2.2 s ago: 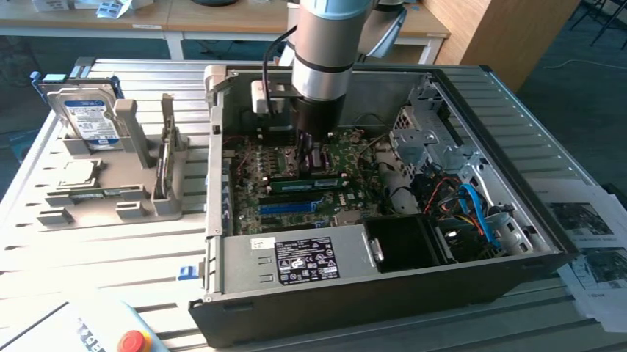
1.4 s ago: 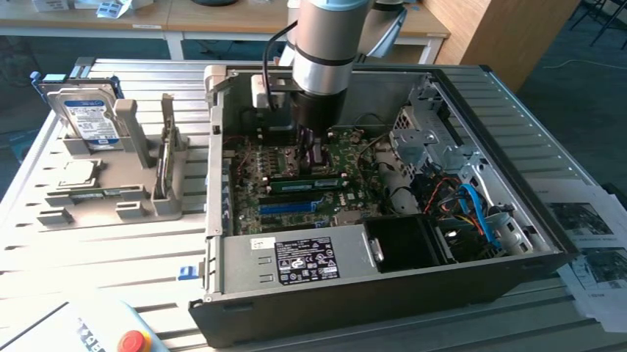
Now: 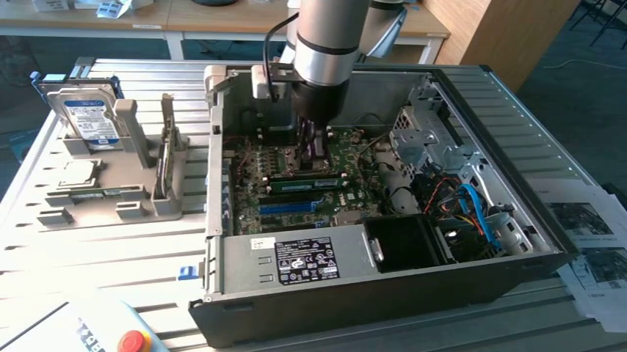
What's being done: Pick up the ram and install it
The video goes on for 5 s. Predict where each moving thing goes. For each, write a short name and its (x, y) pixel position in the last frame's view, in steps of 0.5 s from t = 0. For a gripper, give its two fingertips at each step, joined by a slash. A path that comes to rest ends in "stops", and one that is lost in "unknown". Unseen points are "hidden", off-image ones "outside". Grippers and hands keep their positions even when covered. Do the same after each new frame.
gripper: (304, 168)/(304, 168) (304, 166)/(304, 166) (304, 164)/(304, 164) (305, 161)/(305, 161) (305, 159)/(305, 159) (305, 157)/(305, 157) (305, 155)/(305, 155) (306, 153)/(306, 153) (306, 150)/(306, 150) stops

